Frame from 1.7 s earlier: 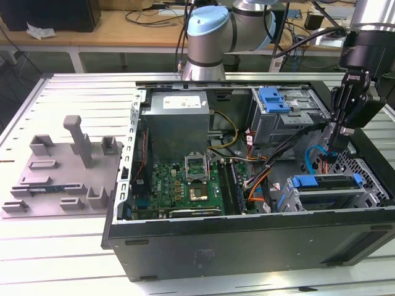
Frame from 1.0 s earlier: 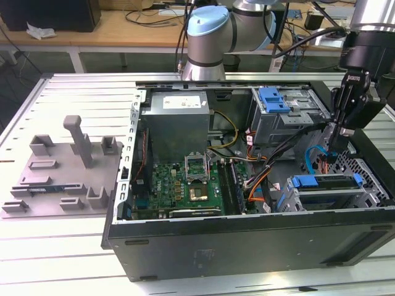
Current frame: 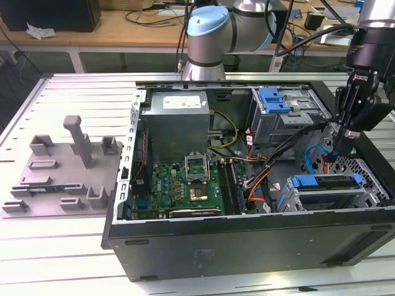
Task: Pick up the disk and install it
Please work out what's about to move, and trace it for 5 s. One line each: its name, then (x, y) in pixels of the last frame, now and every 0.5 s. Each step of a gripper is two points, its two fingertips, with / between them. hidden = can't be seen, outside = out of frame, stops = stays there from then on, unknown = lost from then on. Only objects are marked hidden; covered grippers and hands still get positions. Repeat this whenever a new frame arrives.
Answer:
gripper: (340, 148)/(342, 150) (338, 148)/(340, 149) (339, 149)/(341, 151) (342, 154)/(343, 156) (344, 158)/(346, 160) (344, 159)/(346, 161) (344, 159)/(346, 161) (341, 160)/(343, 162) (341, 161)/(343, 164) stops

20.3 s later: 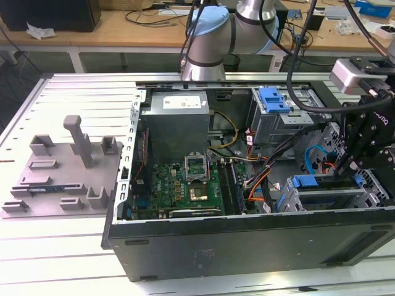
gripper: (341, 169)/(343, 172) (341, 169)/(343, 172) (341, 169)/(343, 173) (341, 170)/(343, 173) (341, 171)/(342, 174) (340, 172)/(342, 175) (339, 172)/(341, 175) (339, 172)/(341, 176) (340, 166)/(346, 175) (346, 156)/(352, 165) (353, 145)/(360, 155)

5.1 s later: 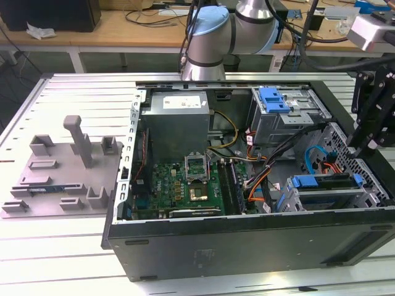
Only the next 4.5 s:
gripper: (354, 145)/(360, 155) (354, 145)/(361, 155) (354, 145)/(361, 155) (354, 145)/(361, 155) (351, 142)/(359, 150) (350, 145)/(358, 154) (348, 146)/(355, 154) (342, 146)/(349, 155) (337, 146)/(344, 154) (334, 148)/(341, 156)

